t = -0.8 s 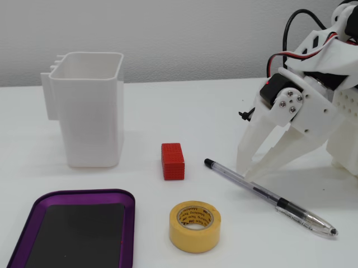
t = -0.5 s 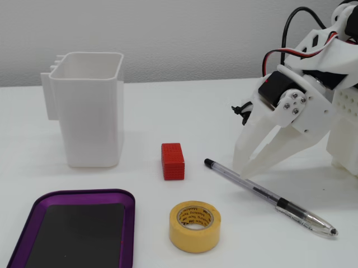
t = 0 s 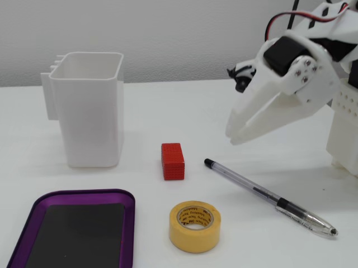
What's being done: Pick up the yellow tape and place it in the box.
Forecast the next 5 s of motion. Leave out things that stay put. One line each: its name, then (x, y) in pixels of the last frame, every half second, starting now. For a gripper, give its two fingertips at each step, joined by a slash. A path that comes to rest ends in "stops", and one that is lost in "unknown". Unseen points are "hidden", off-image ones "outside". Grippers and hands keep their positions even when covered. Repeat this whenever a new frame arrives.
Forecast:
yellow tape roll: (195, 226) (195, 226) (195, 226) (195, 226) (207, 220) (167, 159) (112, 184) (90, 227) (85, 239) (83, 243) (83, 243)
white robot gripper: (229, 136)/(234, 143) (222, 169)/(250, 166) (206, 209)/(240, 197) (203, 218)/(236, 205) (212, 219)/(238, 209) (175, 160)/(192, 165) (121, 185)/(140, 192) (110, 179)/(135, 186) (131, 68)/(170, 82) (203, 37)/(235, 58) (240, 119)/(263, 135)

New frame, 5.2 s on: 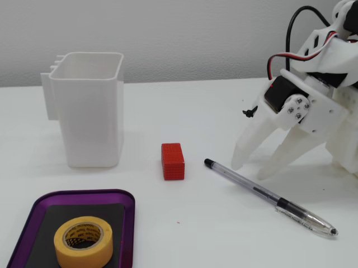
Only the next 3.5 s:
white robot gripper: (235, 168)/(260, 178) (245, 171)/(260, 179) (253, 174)/(261, 179) stops

